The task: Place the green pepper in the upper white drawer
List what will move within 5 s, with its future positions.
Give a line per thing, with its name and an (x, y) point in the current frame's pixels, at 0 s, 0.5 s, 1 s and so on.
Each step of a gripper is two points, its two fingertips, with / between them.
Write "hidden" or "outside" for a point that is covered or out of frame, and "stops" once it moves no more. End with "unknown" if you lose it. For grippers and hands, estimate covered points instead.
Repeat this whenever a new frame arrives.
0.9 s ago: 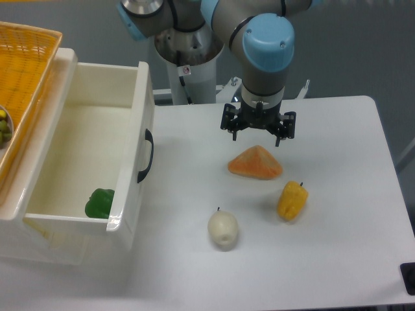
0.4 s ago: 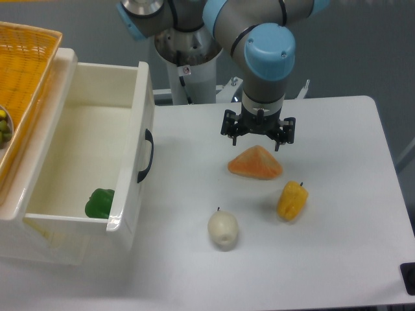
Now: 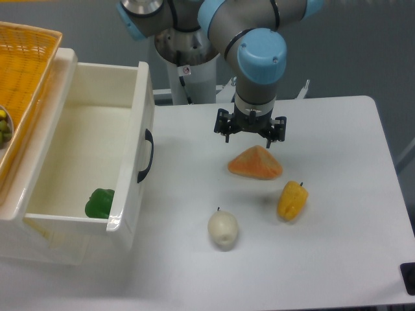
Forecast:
gripper: (266, 144)/(229, 139) (263, 144)/(226, 141) (265, 147)/(227, 146) (267, 146)/(229, 147) (268, 147)/(230, 148) (269, 152)/(231, 153) (267, 158)/(227, 160) (267, 150)/(226, 156) (204, 138)/(159, 140) (146, 148)/(121, 147) (155, 144)/(112, 142)

